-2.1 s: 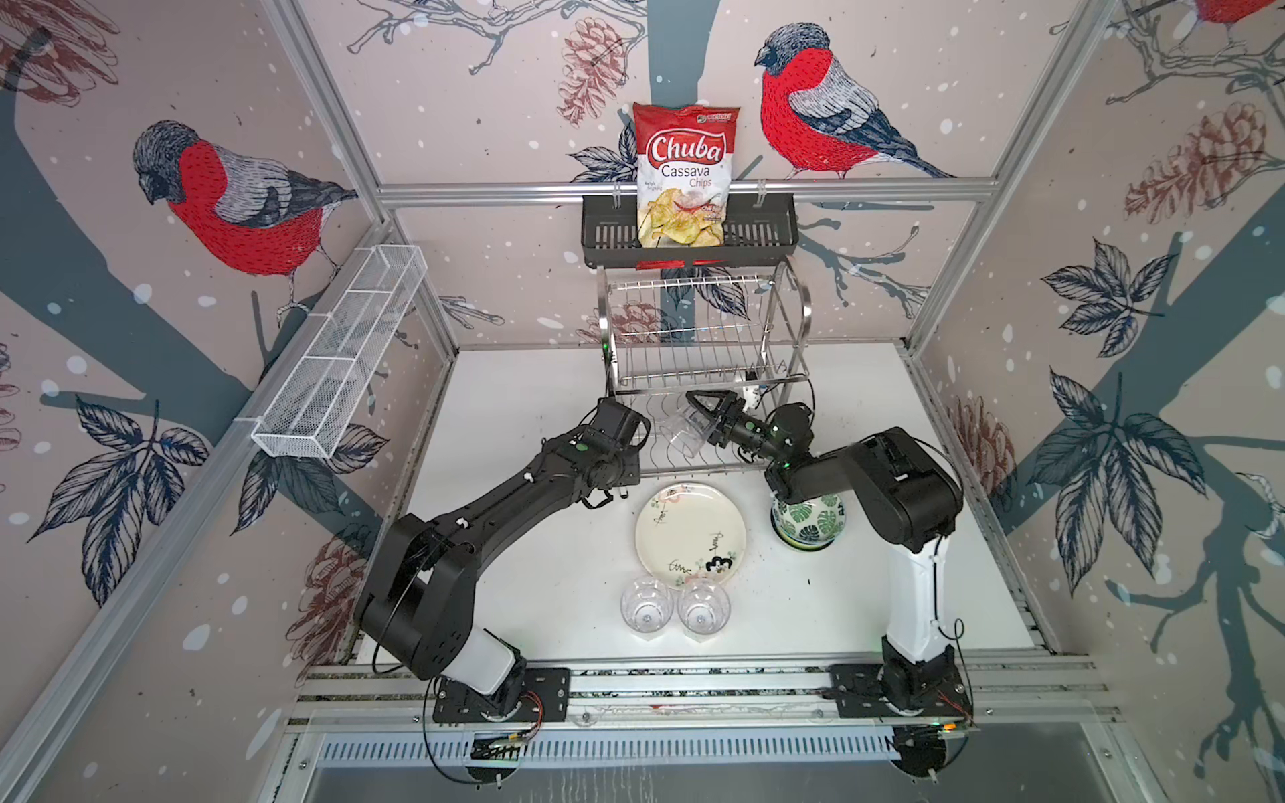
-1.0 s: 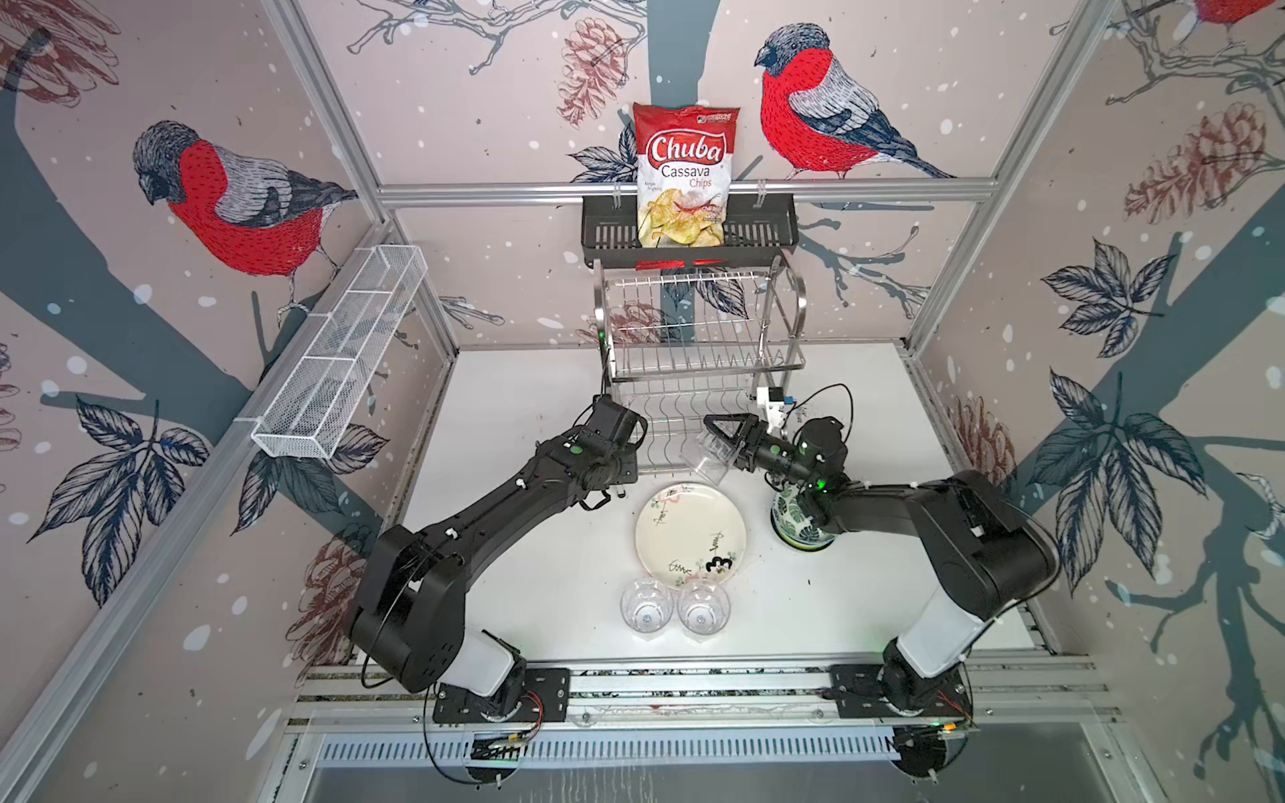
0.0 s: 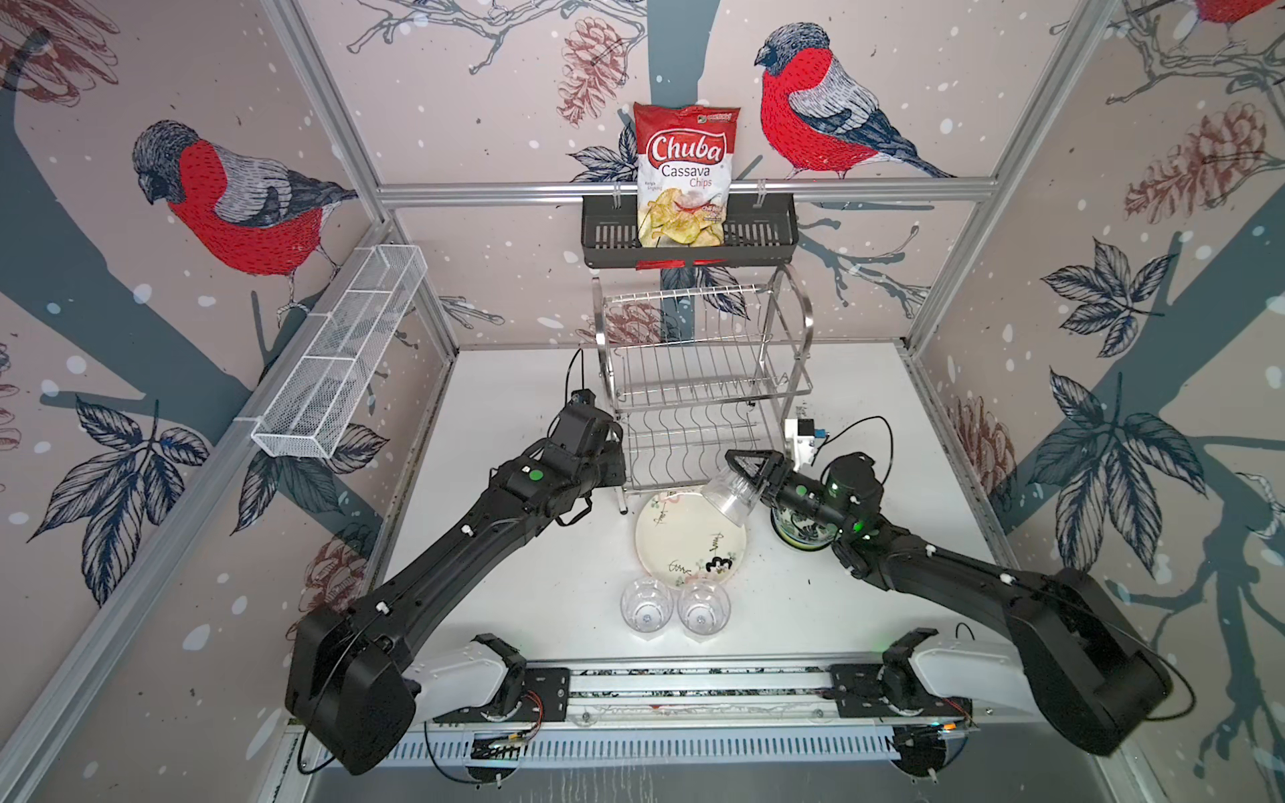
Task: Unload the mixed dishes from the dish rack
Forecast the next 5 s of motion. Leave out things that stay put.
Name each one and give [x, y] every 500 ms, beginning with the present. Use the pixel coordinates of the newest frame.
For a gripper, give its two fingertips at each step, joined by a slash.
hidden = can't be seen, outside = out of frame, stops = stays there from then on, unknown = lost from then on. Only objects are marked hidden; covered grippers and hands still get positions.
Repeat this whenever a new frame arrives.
clear drinking glass: [731, 494] [736, 483] [743, 449] [753, 430] [757, 453] [753, 455] [749, 449] [745, 443] [743, 442] [738, 456] [713, 485]
robot's left gripper: [603, 456]/[618, 454] [607, 457]/[621, 456] [616, 429]/[625, 429] [623, 414]/[629, 414] [618, 438]/[626, 438] [610, 449]/[616, 448] [625, 441]/[645, 441] [643, 433]/[662, 433] [635, 471]/[655, 475] [621, 473]/[646, 479] [661, 505]/[690, 514]
robot's right gripper: [727, 455]/[734, 466] [735, 447]/[745, 458] [743, 412]/[753, 425] [748, 391]/[756, 404] [745, 414]/[754, 424] [742, 423]/[753, 434] [733, 412]/[745, 424] [735, 405]/[747, 417] [733, 400]/[744, 411] [732, 408]/[743, 418] [709, 444]/[719, 453]

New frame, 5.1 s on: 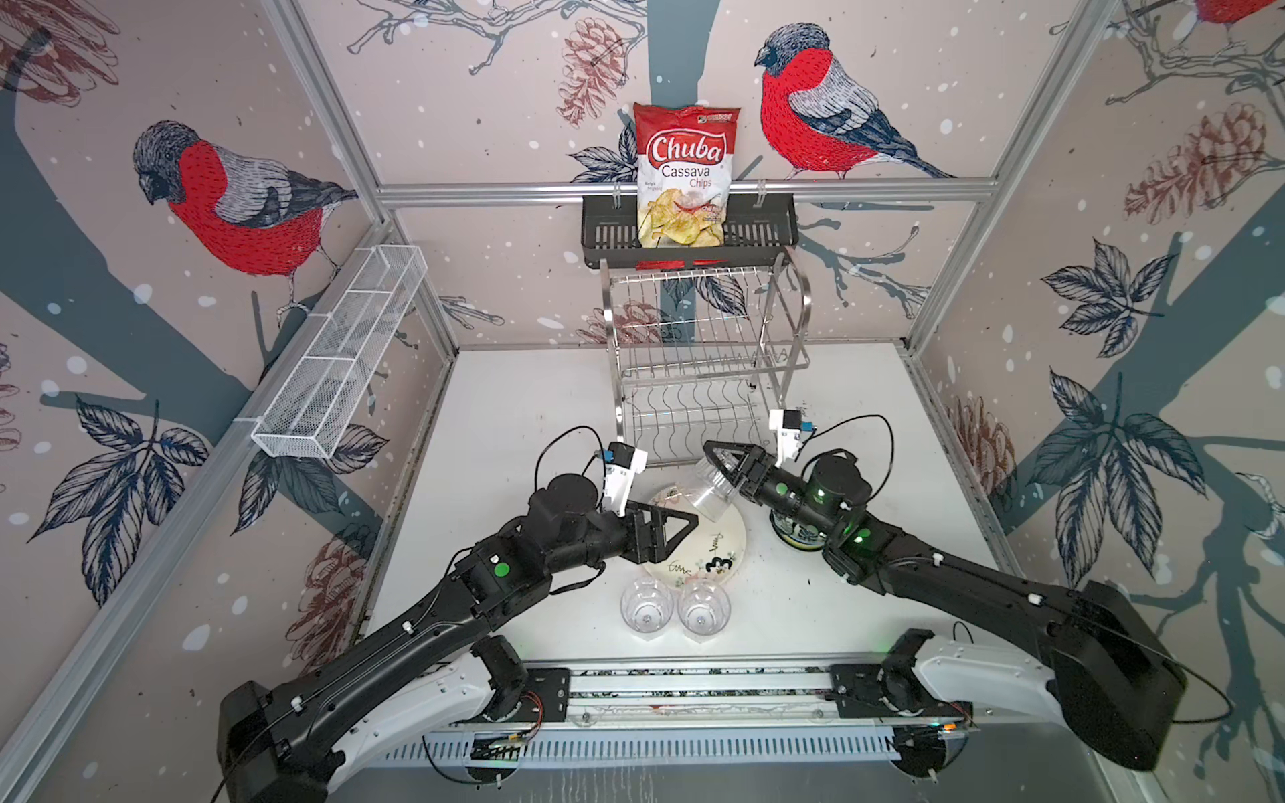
clear drinking glass: [707, 492] [697, 489] [695, 485] [708, 474] hidden hidden [765, 598] stops
robot's left gripper: [668, 512]/[697, 519] [691, 496]/[711, 499] [712, 488]/[714, 489] [718, 474]/[721, 475] [730, 509]/[735, 510] [766, 561]/[770, 565] [781, 604]/[785, 608] [783, 623]/[786, 628] [780, 622]/[783, 627] [769, 610]/[785, 632] [767, 594]/[792, 627]
robot's right gripper: [706, 445]/[714, 455] [695, 452]/[700, 461] [709, 445]/[708, 458] [726, 458]/[735, 471] [792, 460]/[818, 482] [823, 468]/[853, 495] [853, 467]/[884, 496] [857, 468]/[889, 499] [854, 468]/[886, 499] stops

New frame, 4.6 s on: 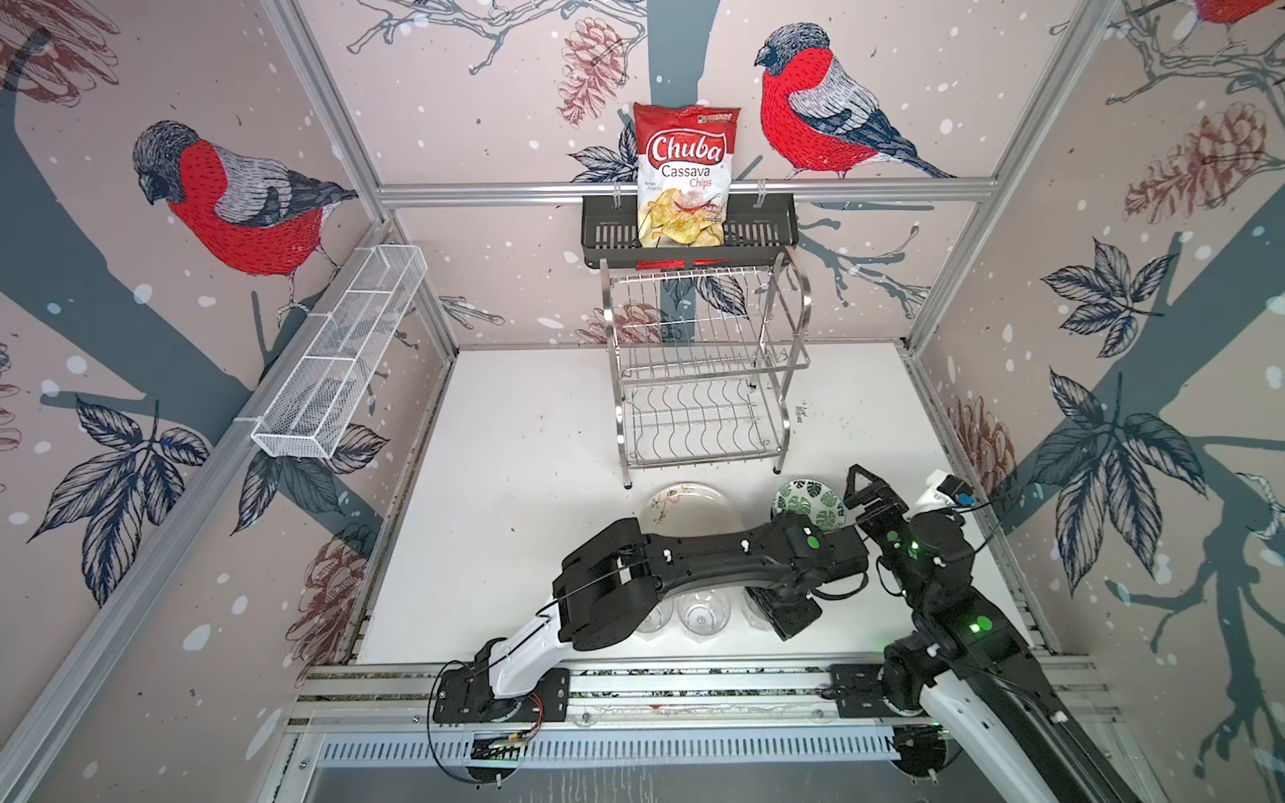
robot's left gripper: [767, 606]/[787, 632] [767, 591]/[792, 624] [762, 546]/[797, 579] [618, 442]/[679, 456] [523, 455]/[587, 448] [493, 457]/[552, 443] [492, 467]/[546, 456] [477, 460]/[529, 446] stops
robot's right gripper: [853, 468]/[883, 499] [849, 468]/[878, 498] [851, 460]/[883, 490] [860, 431]/[903, 460] [843, 433]/[895, 451] [841, 434]/[895, 449] [851, 445]/[906, 458] [861, 453]/[912, 470] [863, 453]/[914, 469] [848, 442]/[896, 449] [851, 440]/[899, 449]

